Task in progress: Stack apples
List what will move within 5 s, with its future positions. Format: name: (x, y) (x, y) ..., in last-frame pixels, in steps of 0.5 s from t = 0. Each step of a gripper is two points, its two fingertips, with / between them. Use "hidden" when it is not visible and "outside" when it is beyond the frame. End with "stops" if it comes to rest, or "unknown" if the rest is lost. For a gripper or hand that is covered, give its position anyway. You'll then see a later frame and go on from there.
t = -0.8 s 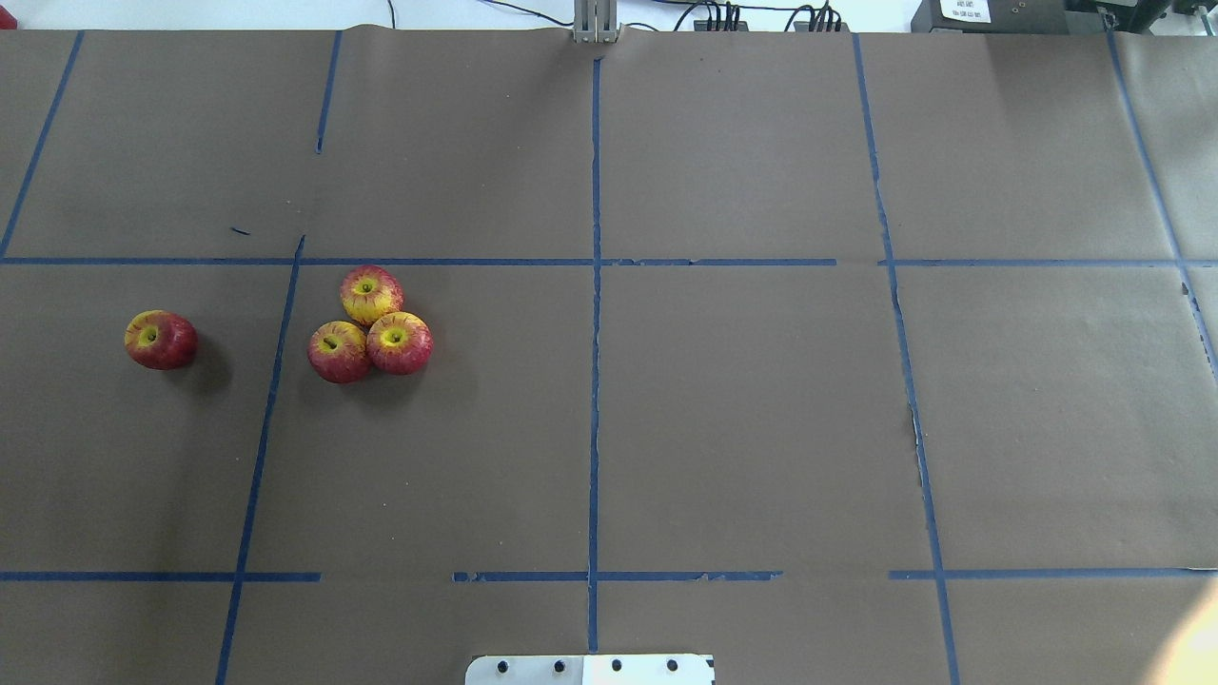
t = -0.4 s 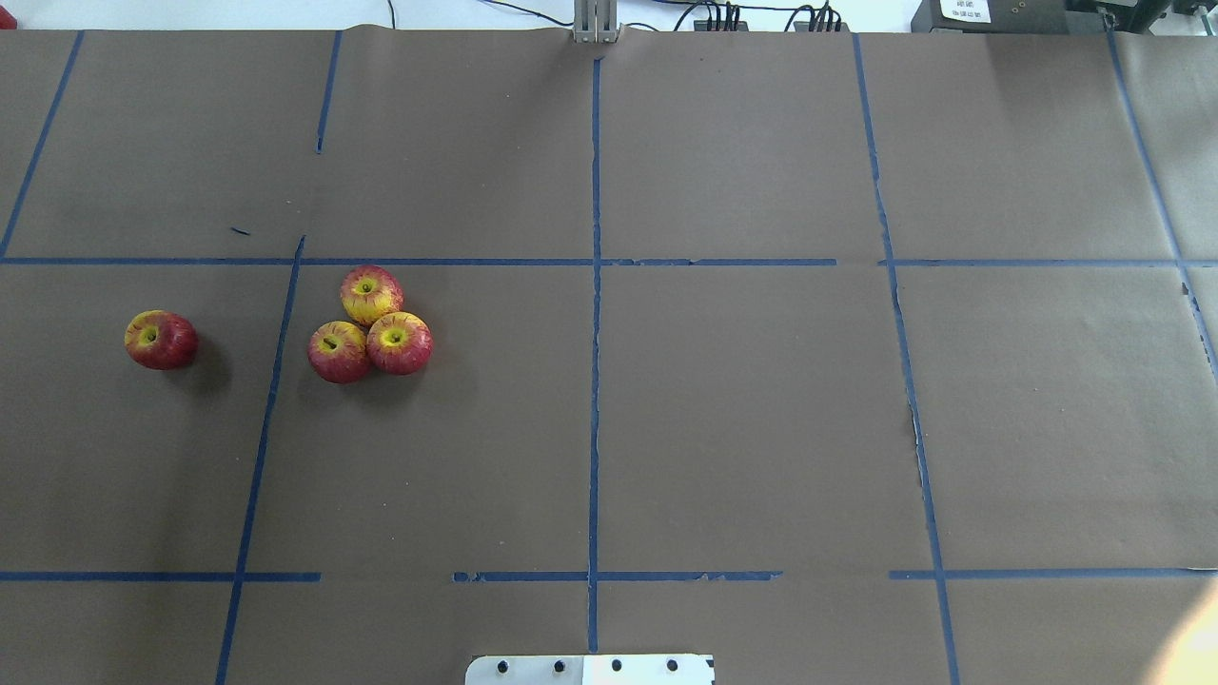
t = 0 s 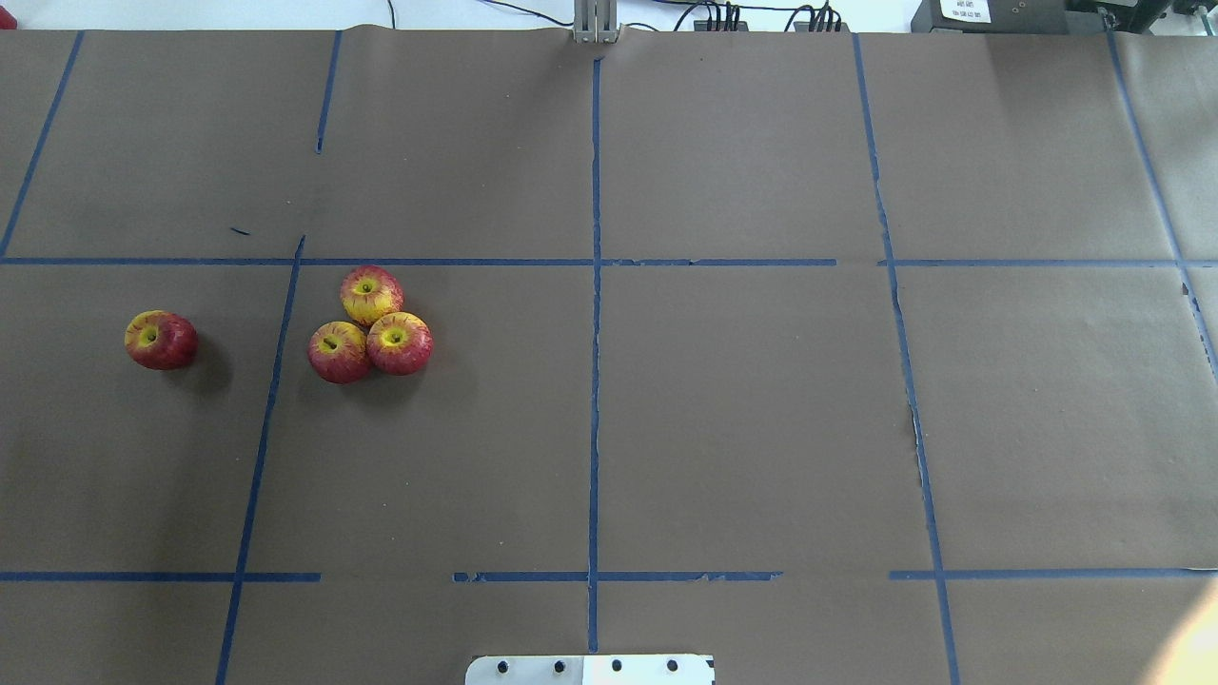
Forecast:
red-yellow apple: (160, 341) (160, 341) (160, 341) (160, 341) (160, 341) (160, 341) (160, 341) (161, 342) (163, 337) (186, 323) (290, 322)
black robot gripper: outside outside (86, 268)/(72, 263) (136, 291)/(118, 286) (191, 318)/(168, 312) (194, 325)/(171, 319) (195, 335)/(169, 329) (198, 340)/(168, 333) (202, 334)/(171, 327) (229, 316)/(194, 312) (335, 308)/(290, 311)

